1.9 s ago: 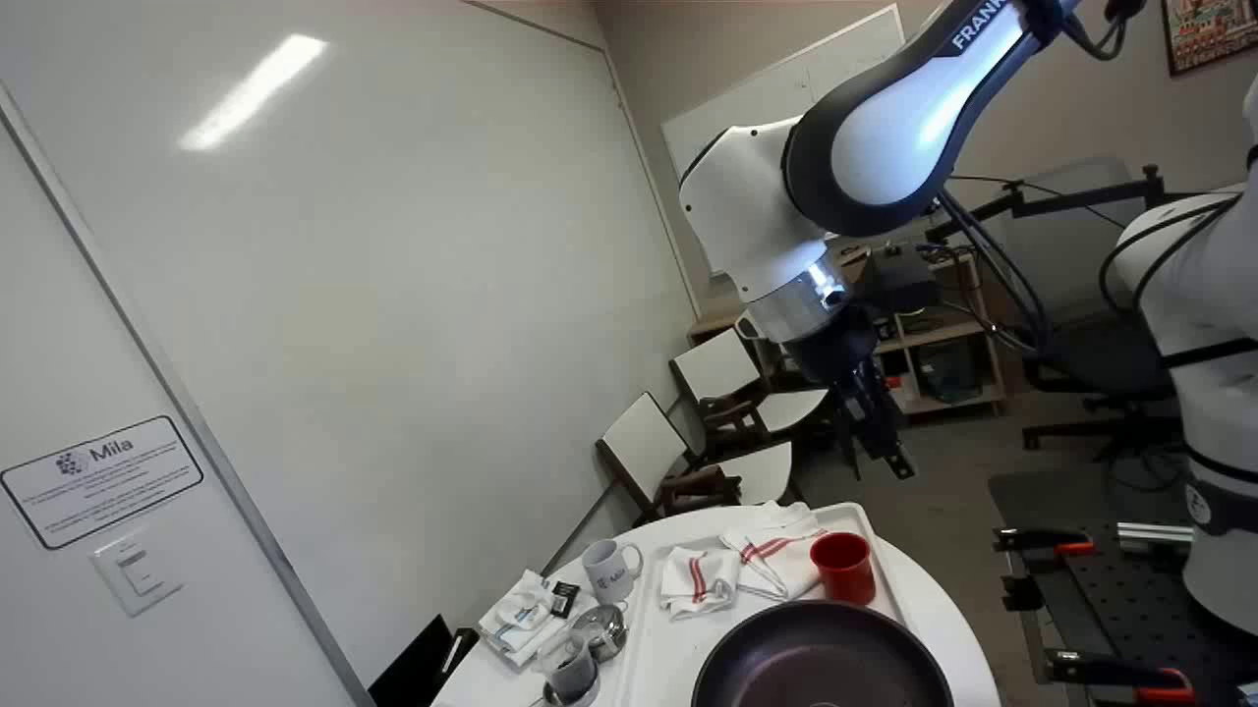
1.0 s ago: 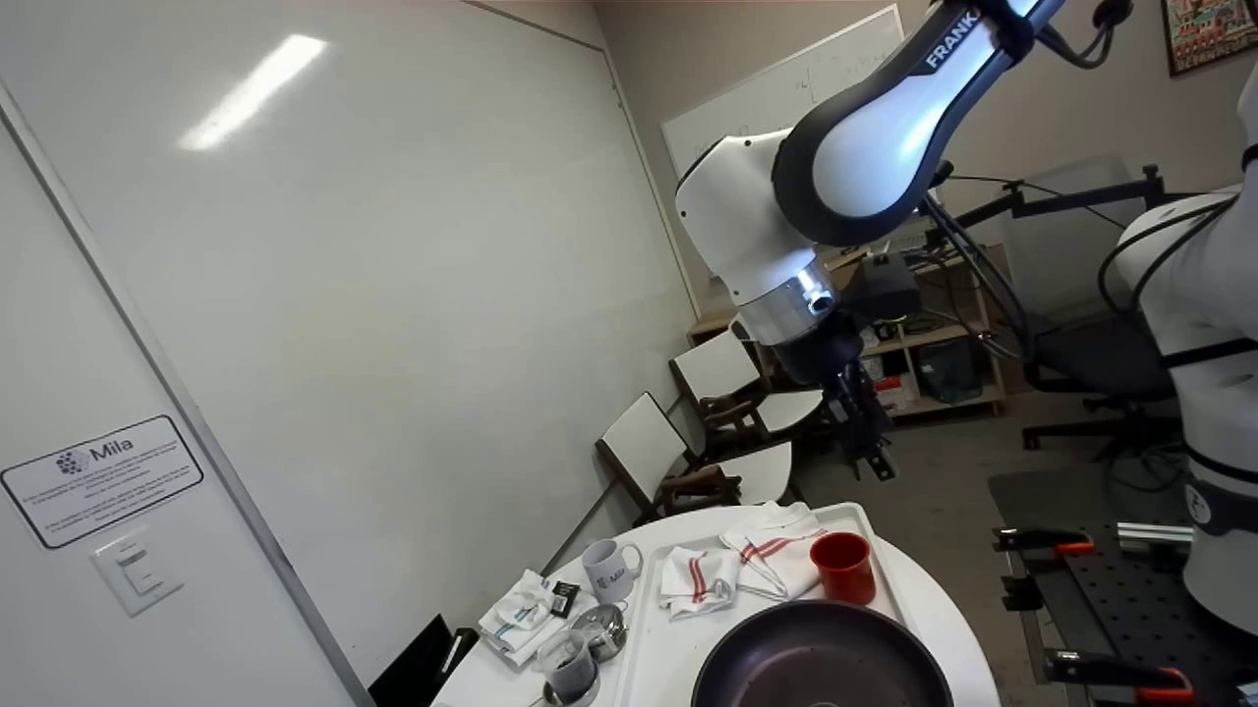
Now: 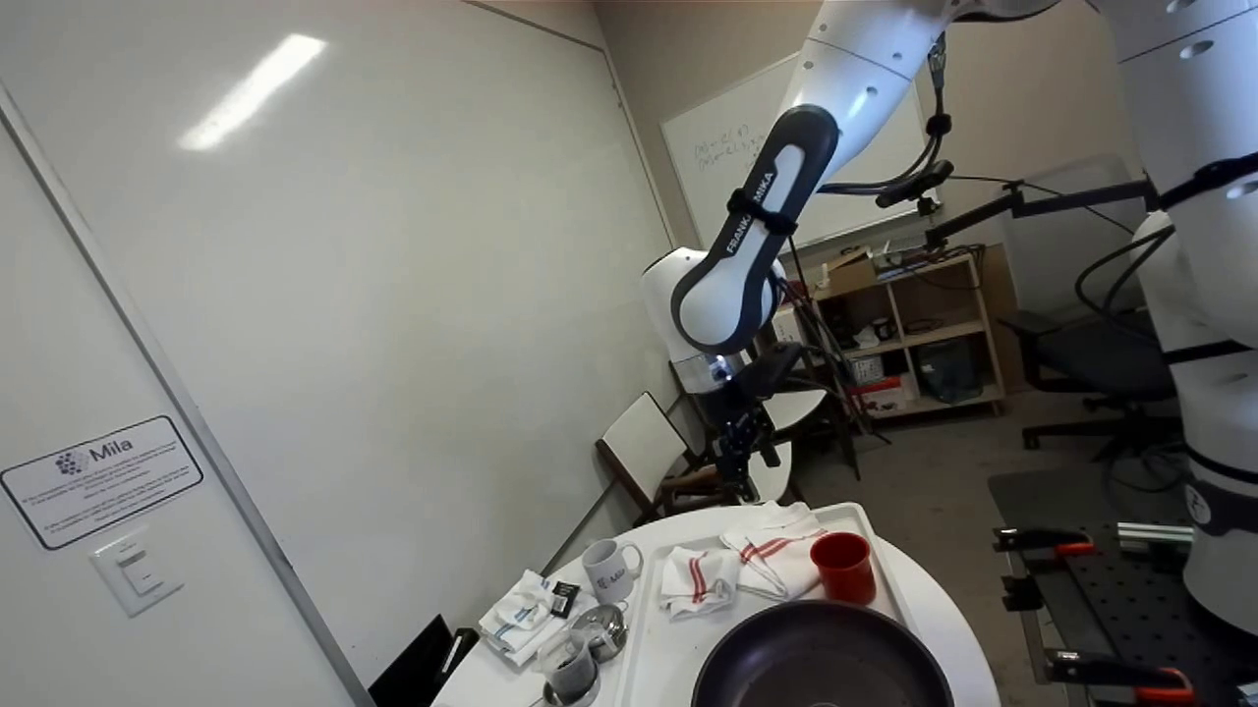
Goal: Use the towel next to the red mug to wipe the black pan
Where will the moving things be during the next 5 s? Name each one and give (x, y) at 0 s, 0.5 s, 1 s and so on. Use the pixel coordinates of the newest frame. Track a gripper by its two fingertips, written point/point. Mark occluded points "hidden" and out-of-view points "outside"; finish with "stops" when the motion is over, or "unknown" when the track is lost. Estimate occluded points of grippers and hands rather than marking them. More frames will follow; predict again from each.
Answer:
gripper: (772, 466)/(753, 500) (767, 470)/(744, 501) (775, 472)/(746, 498) (778, 476)/(748, 502) (788, 493)/(757, 520) (797, 505)/(766, 532) (800, 522)/(767, 547) (805, 532)/(772, 556) (809, 542)/(777, 566) (802, 546)/(777, 564) (793, 553)/(785, 559)

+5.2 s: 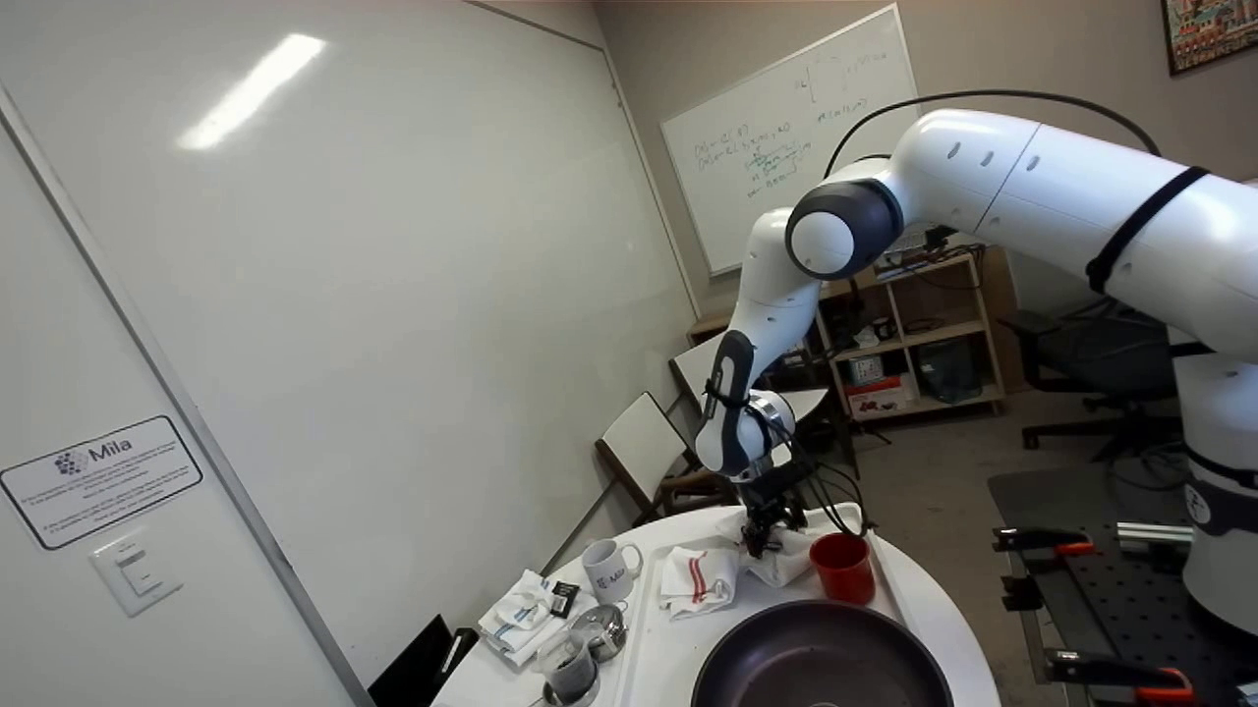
white towel with red stripes: (773, 546) (773, 525) (768, 505) (752, 497) (748, 520) (770, 574) (792, 628) (796, 652) (799, 675) (802, 697) (797, 691)
gripper: (792, 554)/(786, 558) (787, 541)/(787, 541) (786, 516)/(786, 516) (767, 498)/(767, 498) (754, 523)/(754, 523) (769, 571)/(769, 571) (797, 620)/(797, 620) (825, 671)/(825, 671) outside (810, 699)/outside (803, 688)/outside

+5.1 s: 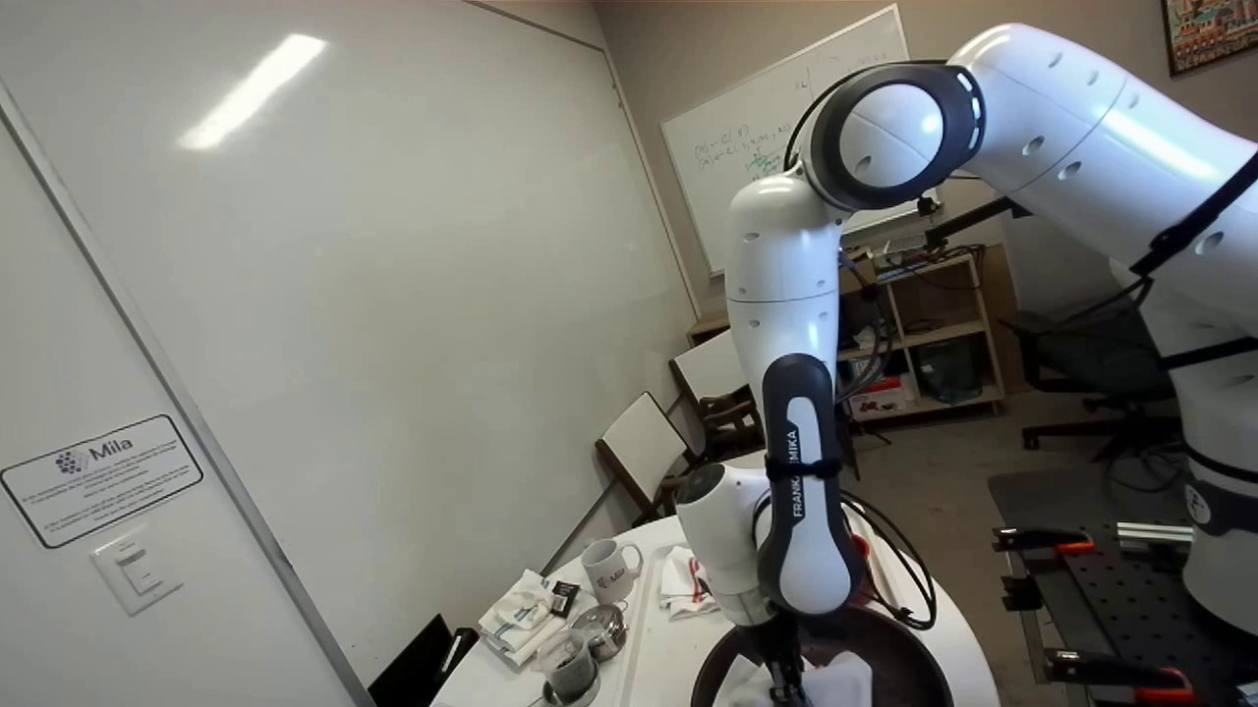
white towel with red stripes: (796, 689) (792, 681) (789, 672) (790, 676) (794, 696) (797, 701) (797, 679) (805, 673) (821, 684) (838, 694) (863, 699)
gripper: (803, 690)/outside (800, 690)/(800, 701) (796, 653)/(794, 662) (797, 665)/(796, 674) outside outside (801, 684)/(801, 695) (804, 645)/(803, 655) (813, 670)/(813, 680) outside outside

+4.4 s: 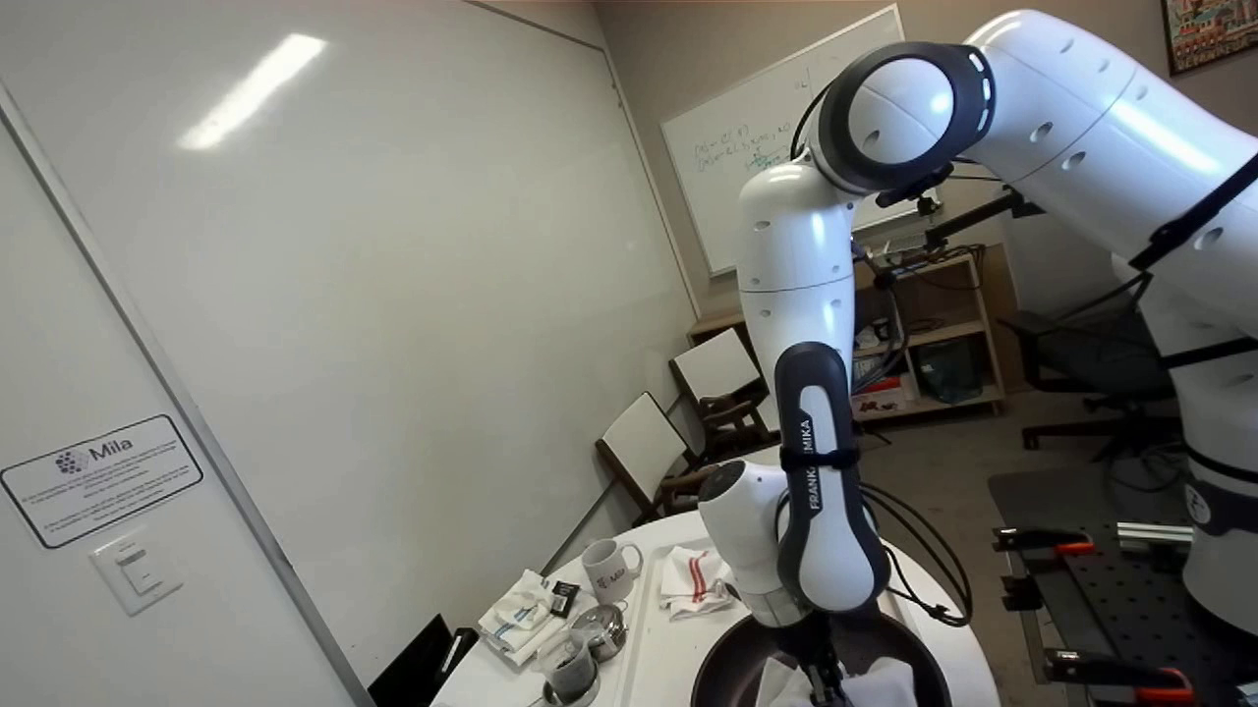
white towel with red stripes: (833, 693) (858, 698) (883, 702) (851, 699) (810, 695) (804, 686) (802, 671) (808, 668) (841, 672) (857, 674) (859, 678)
gripper: (844, 705)/outside outside outside outside outside (811, 693)/(813, 704) (812, 659)/(812, 669) (817, 657)/(817, 667) (851, 669)/(853, 679) (868, 673)/(871, 683) (869, 682)/(873, 692)

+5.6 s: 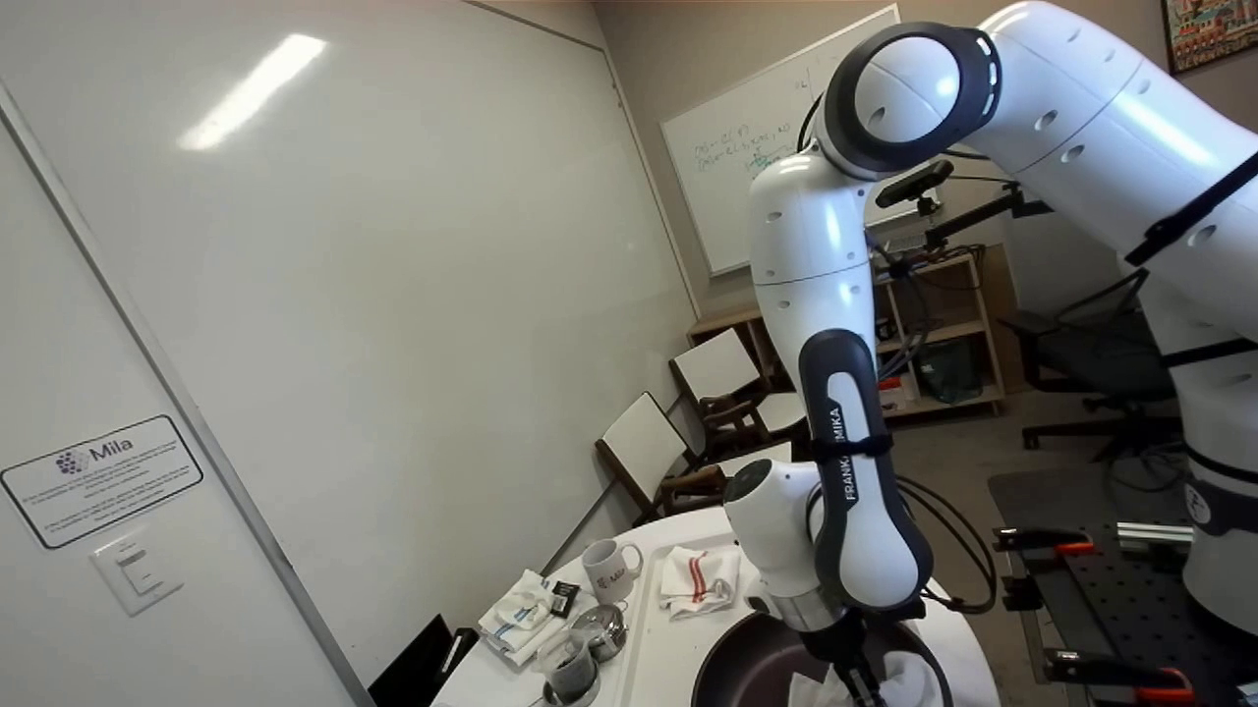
white towel with red stripes: (865, 691) (849, 689) (834, 687) (818, 674) (802, 639) (785, 603) (768, 565) (752, 531) (743, 539) (734, 547) (734, 548)
gripper: outside outside (845, 701)/outside (828, 692)/(831, 702) (803, 658)/(805, 668) (778, 580)/(778, 588) (765, 532)/(763, 539) (755, 516)/(752, 522) (758, 522)/(754, 527) (748, 539)/(741, 543) (743, 539)/(734, 542)

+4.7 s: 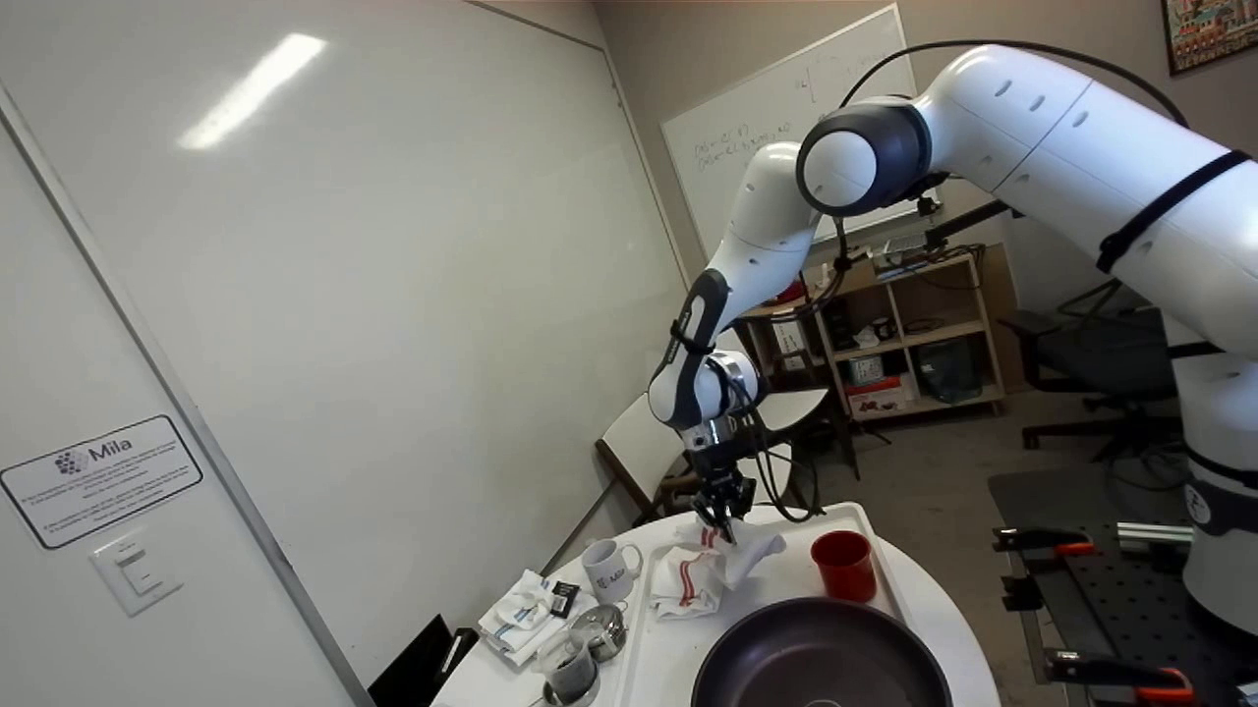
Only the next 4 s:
white towel with red stripes: (731, 550) (736, 548) (753, 545) (780, 550) (780, 557) (780, 564) stops
gripper: (743, 539)/(735, 543) (745, 537)/(736, 539) (756, 533)/(747, 534) (783, 547)/(774, 548) (799, 547)/(775, 550) (808, 536)/(762, 543) (782, 510)/(734, 519) (789, 516)/(744, 539) (828, 509)/(800, 547)

